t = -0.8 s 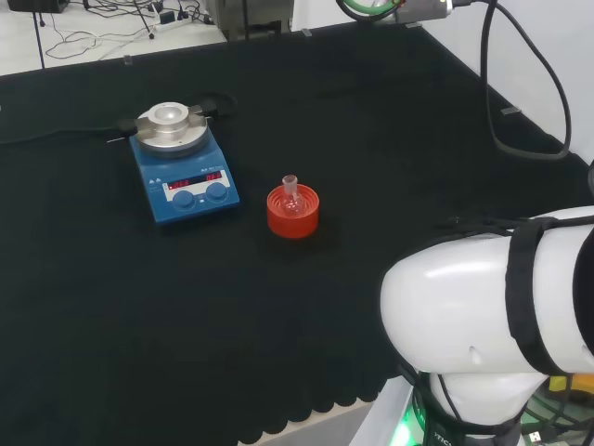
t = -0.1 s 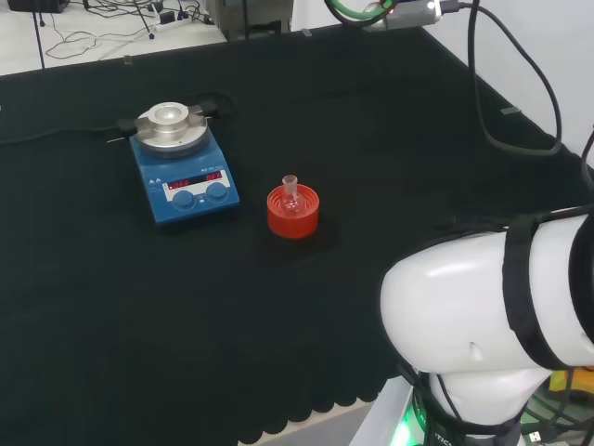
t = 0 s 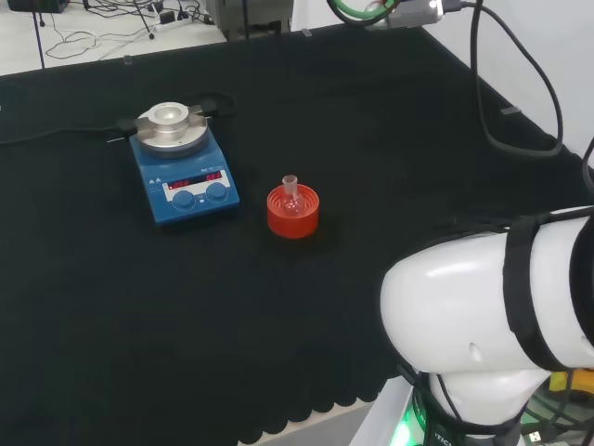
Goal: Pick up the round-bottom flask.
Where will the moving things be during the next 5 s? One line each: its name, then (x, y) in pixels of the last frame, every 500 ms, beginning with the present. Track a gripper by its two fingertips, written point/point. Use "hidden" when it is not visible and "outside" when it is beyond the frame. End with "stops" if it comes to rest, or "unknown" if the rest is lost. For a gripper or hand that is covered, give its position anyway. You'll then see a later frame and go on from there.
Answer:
robot gripper: outside outside outside (318, 74)/(334, 37) (313, 128)/(327, 83) (304, 159)/(316, 112) (296, 183)/(307, 137) (288, 191)/(301, 148) (283, 198)/(293, 151) stops

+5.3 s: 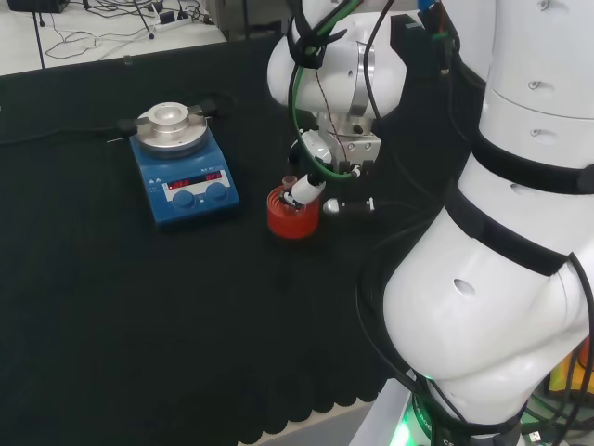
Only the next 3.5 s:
clear glass round-bottom flask: (292, 197) (292, 197) (292, 197) (293, 197) (294, 197) (291, 196) (289, 185) (286, 171)
robot gripper: (283, 197)/(292, 156) (282, 196)/(291, 164) (283, 195)/(290, 177) (285, 193)/(291, 181) (284, 194)/(290, 181) (281, 194)/(287, 181) (280, 183)/(285, 170) (278, 168)/(282, 155)

